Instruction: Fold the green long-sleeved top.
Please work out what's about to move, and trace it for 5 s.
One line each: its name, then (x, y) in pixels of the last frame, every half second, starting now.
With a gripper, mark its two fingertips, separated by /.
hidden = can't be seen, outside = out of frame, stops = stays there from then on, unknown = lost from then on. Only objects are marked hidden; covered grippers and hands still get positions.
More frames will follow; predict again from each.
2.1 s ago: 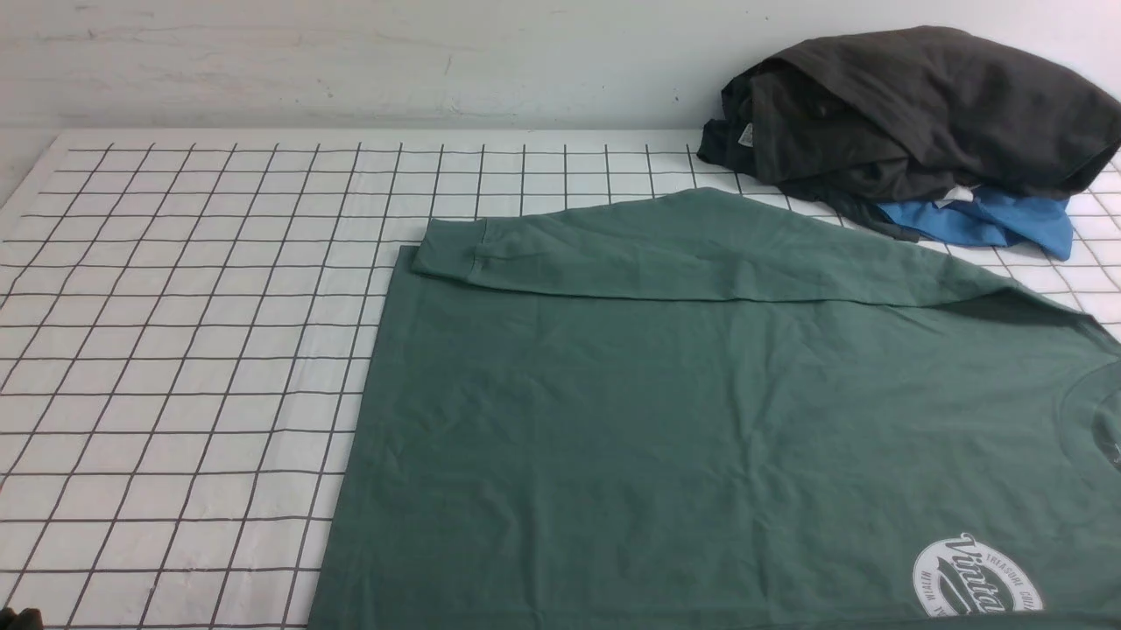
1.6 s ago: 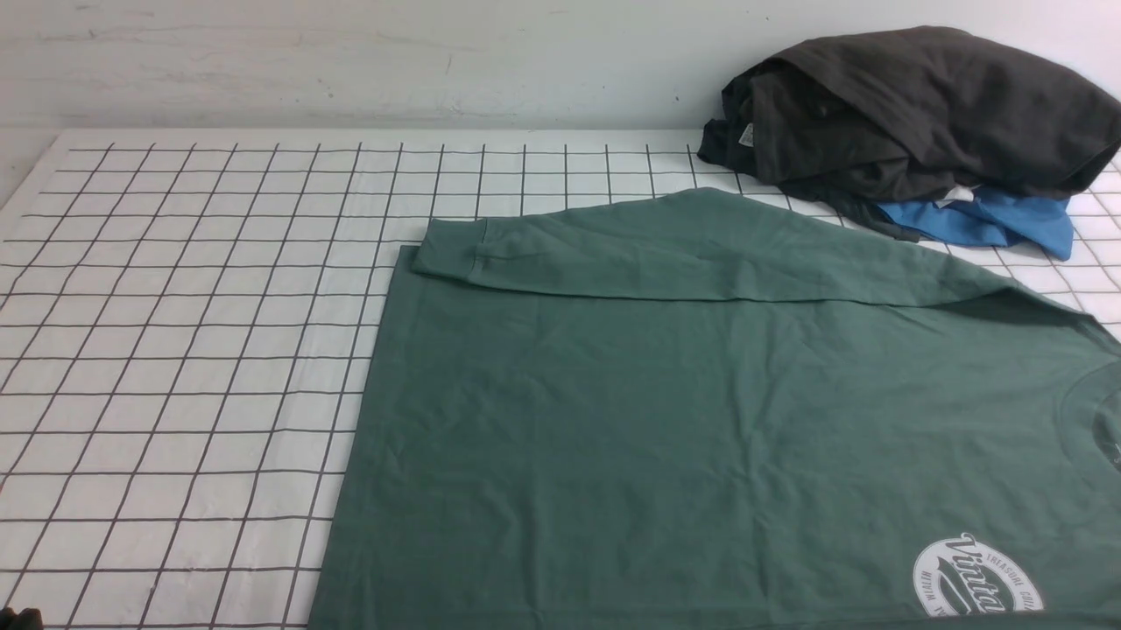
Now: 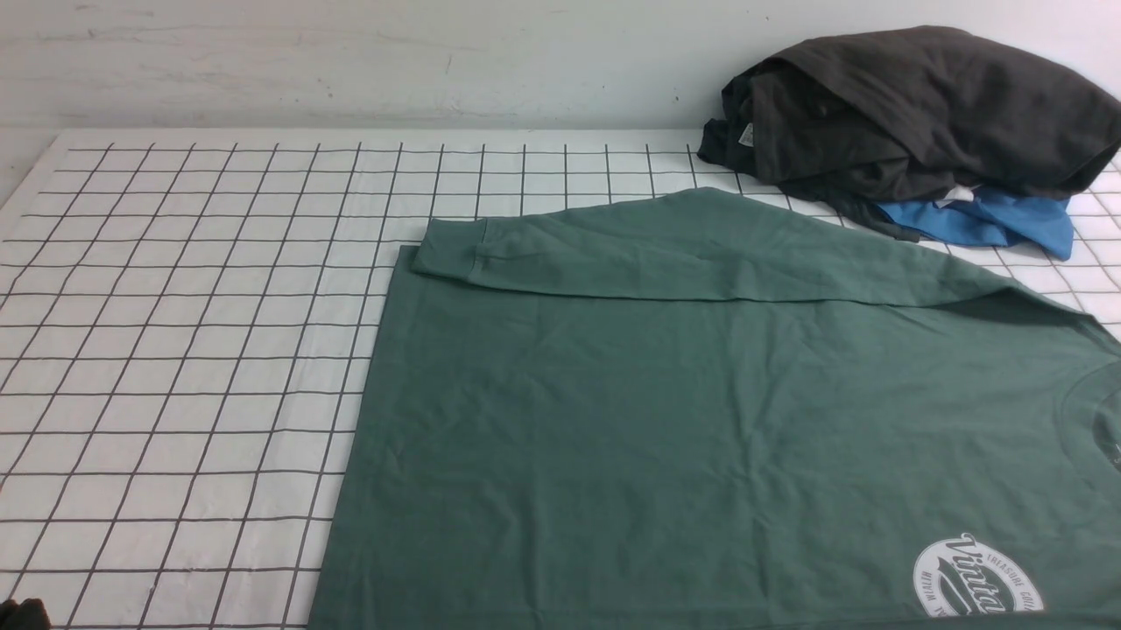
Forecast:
robot's left gripper: (24, 625)/(32, 625) (88, 588)/(89, 584) (66, 525)/(73, 526) (172, 527)/(179, 532) outside outside outside outside (395, 558)/(396, 560) (436, 311)/(437, 313) (395, 368)/(407, 377)
robot's right gripper: outside outside outside (1097, 358)/(1097, 358) (982, 578)/(982, 578) (985, 578)/(985, 578) (983, 590)/(984, 590) (979, 592)/(979, 592) (976, 581)/(976, 581) (987, 576)/(987, 576) (1018, 562)/(1018, 562)

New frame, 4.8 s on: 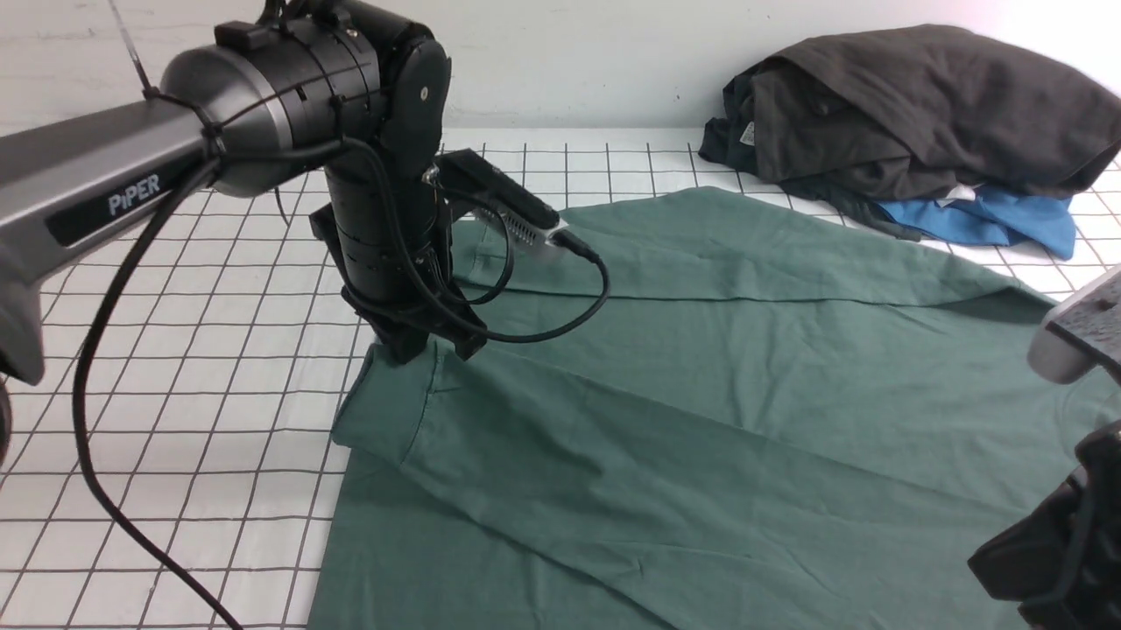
green long-sleeved top: (736, 441) (736, 441) (736, 441) (736, 441) (736, 441) (736, 441) (736, 443) (736, 453) (736, 469) stops
robot's left gripper: (406, 347)/(407, 348) (376, 322)/(419, 342) (387, 234)/(439, 244) (395, 260)/(442, 264) (425, 248)/(468, 249) (439, 262)/(447, 262) (436, 267)/(437, 267) (433, 287)/(434, 287) (376, 477)/(382, 479) (325, 454)/(386, 489) outside
robot's right gripper: (990, 573)/(990, 573) (1083, 470)/(1083, 470) (1064, 361)/(1064, 361) (1003, 376)/(1003, 376) (1004, 386)/(1004, 386) (1006, 390)/(1006, 390) (1006, 391)/(1006, 391) (997, 419)/(997, 419) (947, 436)/(947, 436) (907, 521)/(907, 521) (1056, 453)/(1056, 452)

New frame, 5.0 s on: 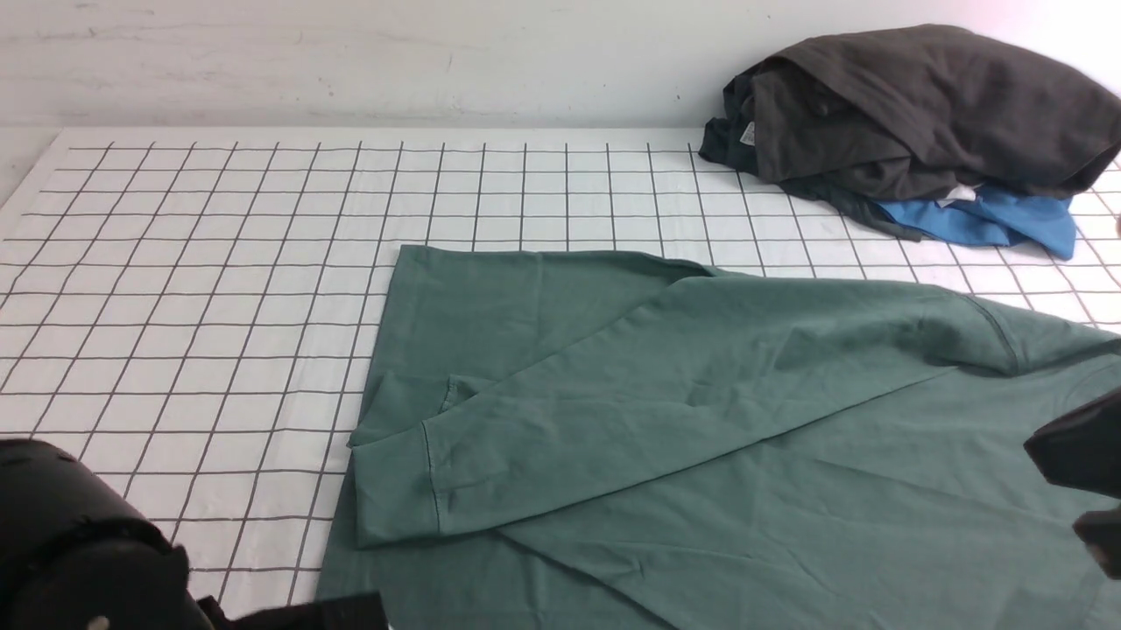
green long-sleeved top: (736, 469) (736, 469) (734, 470) (724, 474) (690, 492) (690, 492) (690, 492) (690, 492) (681, 440) (673, 389) (675, 383)
robot's left gripper: outside outside outside outside outside outside outside outside (200, 487)/(201, 488) (278, 263)/(279, 265) (311, 266)/(313, 267)
robot's right gripper: (1056, 453)/(1056, 452) (1022, 478)/(1022, 478) (1022, 478)/(1022, 478) (1019, 481)/(1019, 481) outside outside outside outside (1009, 399)/(1011, 396) (931, 307)/(932, 304) (889, 313)/(890, 311)

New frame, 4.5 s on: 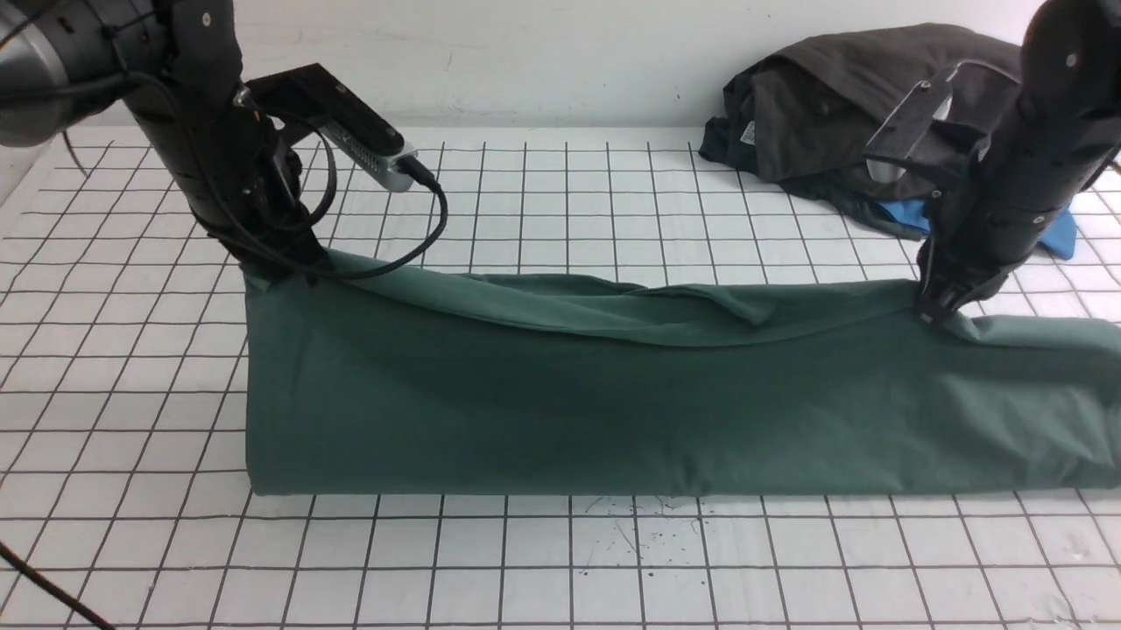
robot's left gripper: (278, 263)/(279, 265) (311, 266)/(313, 267) (319, 260)/(334, 275) (293, 176)/(330, 202) (301, 175)/(313, 182) (322, 185)/(322, 185) (337, 227)/(337, 227) (380, 233)/(380, 233) (429, 256)/(429, 256) (451, 261)/(451, 261) (451, 261)/(451, 261)
robot's right gripper: (931, 307)/(932, 304) (889, 313)/(890, 311) (873, 306)/(879, 300) (839, 231)/(868, 212) (650, 377)/(650, 376) (669, 311)/(669, 311) (699, 238)/(699, 238) (907, 152)/(907, 152) outside (1072, 403)/outside (1046, 413)/(1102, 419)

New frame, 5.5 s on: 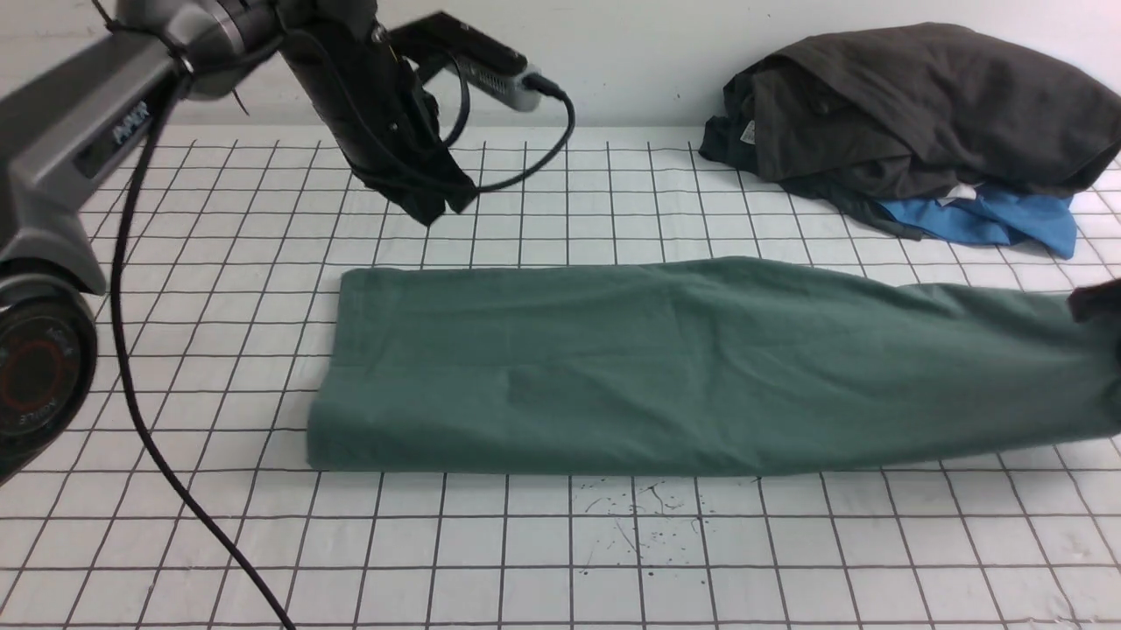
green long-sleeved top: (704, 367) (686, 360) (670, 360) (656, 374) (652, 381) stops
robot's left gripper: (434, 220)/(434, 220) outside outside (107, 36)/(107, 36) outside outside outside stops
robot's right gripper: outside (975, 76)/(985, 73) (532, 299)/(540, 295) (491, 311)/(542, 287) (534, 440)/(535, 439) (540, 311)/(540, 311) (590, 85)/(590, 85) (870, 57)/(870, 57) (944, 186)/(944, 185) (926, 170)/(926, 170) (1117, 309)/(1117, 309)

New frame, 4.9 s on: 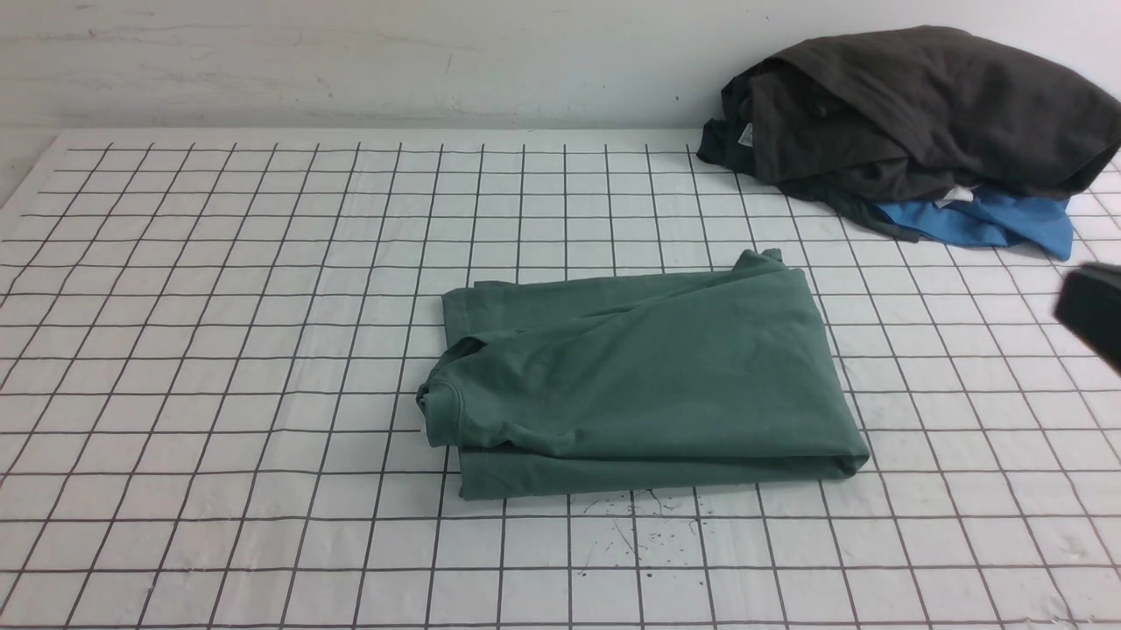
robot's left gripper: outside outside outside outside outside outside (29, 626)/(29, 626) (2, 627)/(2, 627) stops
robot's right gripper: (1067, 280)/(1067, 280) outside outside stops

